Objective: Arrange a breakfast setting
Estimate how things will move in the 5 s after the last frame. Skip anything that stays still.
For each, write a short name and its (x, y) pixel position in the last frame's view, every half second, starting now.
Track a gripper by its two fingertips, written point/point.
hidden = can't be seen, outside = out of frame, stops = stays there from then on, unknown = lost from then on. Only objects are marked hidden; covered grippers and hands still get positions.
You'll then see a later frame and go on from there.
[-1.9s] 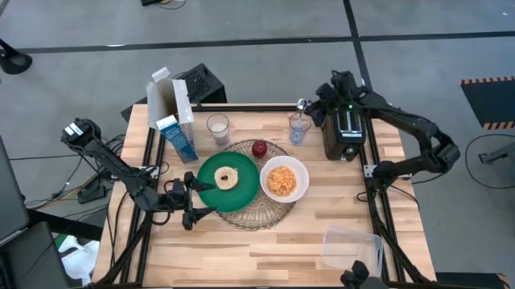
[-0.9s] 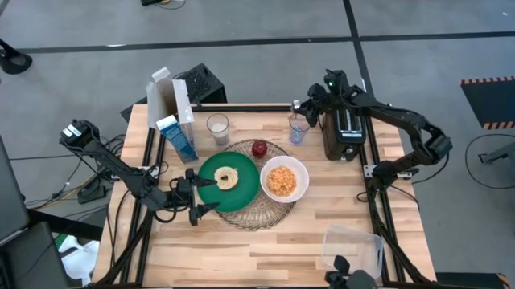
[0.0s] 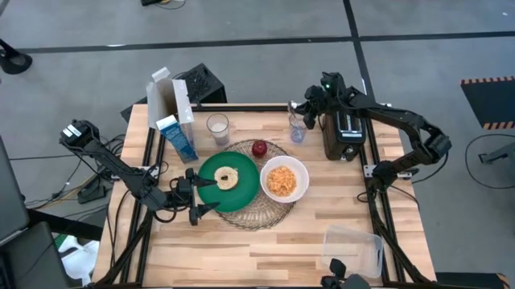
robot's right gripper: (294, 111)/(295, 109) (294, 111)/(297, 103) (290, 117)/(292, 108) (283, 120)/(288, 110) (285, 117)/(290, 107) (287, 114)/(290, 109) (289, 112)/(290, 109) (290, 114)/(291, 112) (293, 120)/(299, 109) (289, 117)/(295, 105) (283, 118)/(288, 106)

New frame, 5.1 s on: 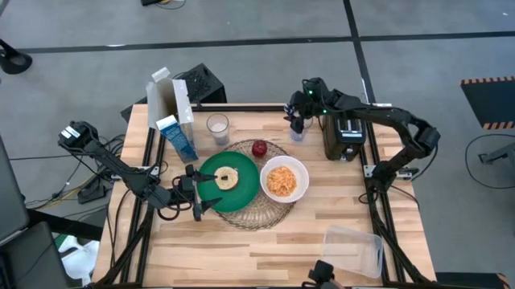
spoon with light blue handle: (292, 121) (292, 121) (295, 120) (306, 113) (306, 123) (286, 174) (273, 221) (267, 229) (262, 234) (260, 231) (246, 222)
robot's left gripper: (217, 178)/(222, 198) (217, 178)/(222, 198) (217, 178)/(222, 198) (217, 178)/(222, 198) (219, 183)/(222, 202) (230, 191)/(230, 213) (257, 213)/(255, 236) (266, 227)/(260, 250) (263, 234)/(260, 245) (261, 235)/(261, 237) (238, 232)/(238, 234)
robot's right gripper: (283, 118)/(288, 106) (285, 116)/(288, 108) (286, 113)/(289, 104) (298, 103)/(302, 93) (302, 115)/(304, 104) (287, 175)/(282, 161) (273, 228)/(263, 214) (263, 241)/(253, 228) (264, 242)/(255, 230) (267, 243)/(256, 228) (296, 244)/(285, 228)

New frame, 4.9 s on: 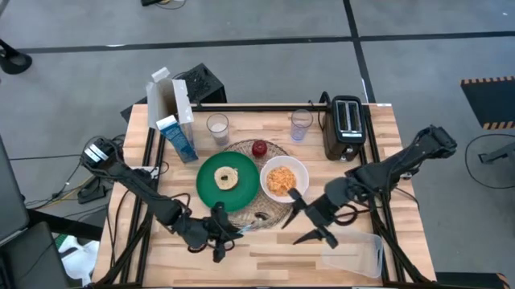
spoon with light blue handle: (253, 223) (220, 215) (197, 201) (192, 186) (191, 184) (190, 181) (192, 182) stops
robot's left gripper: (243, 232)/(243, 234) (214, 230)/(214, 231) (193, 219)/(194, 220) (189, 205)/(190, 205) (185, 197)/(186, 198) (189, 195)/(190, 195) (190, 197)/(191, 197) (189, 197)/(193, 197) (181, 199)/(185, 200) (204, 191)/(204, 197) (219, 172)/(219, 172)
robot's right gripper: (292, 243)/(281, 228) (300, 248)/(290, 233) (297, 248)/(288, 233) (298, 248)/(289, 234) (297, 244)/(289, 230) (295, 243)/(287, 229) (295, 243)/(287, 229) (295, 244)/(287, 229) (295, 243)/(287, 228) (289, 240)/(280, 225) (293, 203)/(291, 198)

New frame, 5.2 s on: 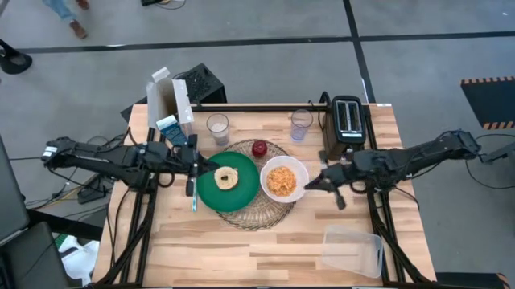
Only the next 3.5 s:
robot's left gripper: (220, 166)/(220, 166) (217, 171)/(217, 171) (205, 170)/(205, 170) (201, 172)/(201, 172) stops
robot's right gripper: (302, 188)/(302, 188) (323, 181)/(323, 179) (325, 179)/(325, 178) (322, 179)/(322, 178) stops

